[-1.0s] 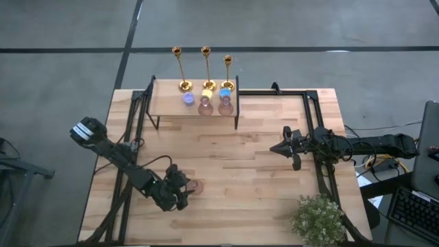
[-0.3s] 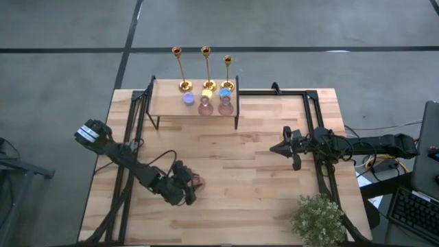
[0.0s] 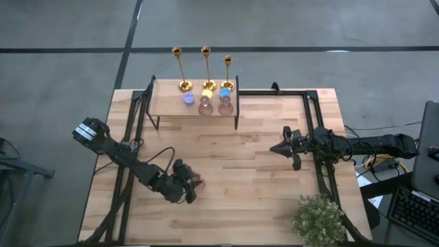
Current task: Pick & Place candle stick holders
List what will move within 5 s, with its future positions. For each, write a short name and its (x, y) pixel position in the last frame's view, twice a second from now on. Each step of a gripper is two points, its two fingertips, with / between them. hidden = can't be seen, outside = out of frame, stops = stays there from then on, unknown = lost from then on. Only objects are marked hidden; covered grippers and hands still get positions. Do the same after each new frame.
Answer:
pink glass candle holder: (196, 183) (193, 158) (185, 124) (184, 108) stops
robot's left gripper: (200, 177)/(203, 182) (197, 155)/(200, 159) (185, 112)/(190, 116) (186, 100)/(191, 103) (189, 99)/(194, 102) (186, 96)/(192, 99) (185, 96)/(192, 100) (182, 92)/(190, 97) (182, 90)/(190, 96) (197, 124)/(199, 130) (186, 138)/(186, 139)

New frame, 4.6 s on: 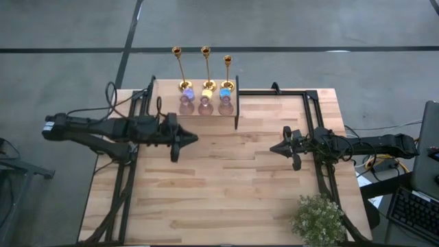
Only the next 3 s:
robot's left gripper: (197, 133)/(198, 136) (178, 138)/(178, 139) (167, 139)/(168, 140) (168, 136)/(168, 137) stops

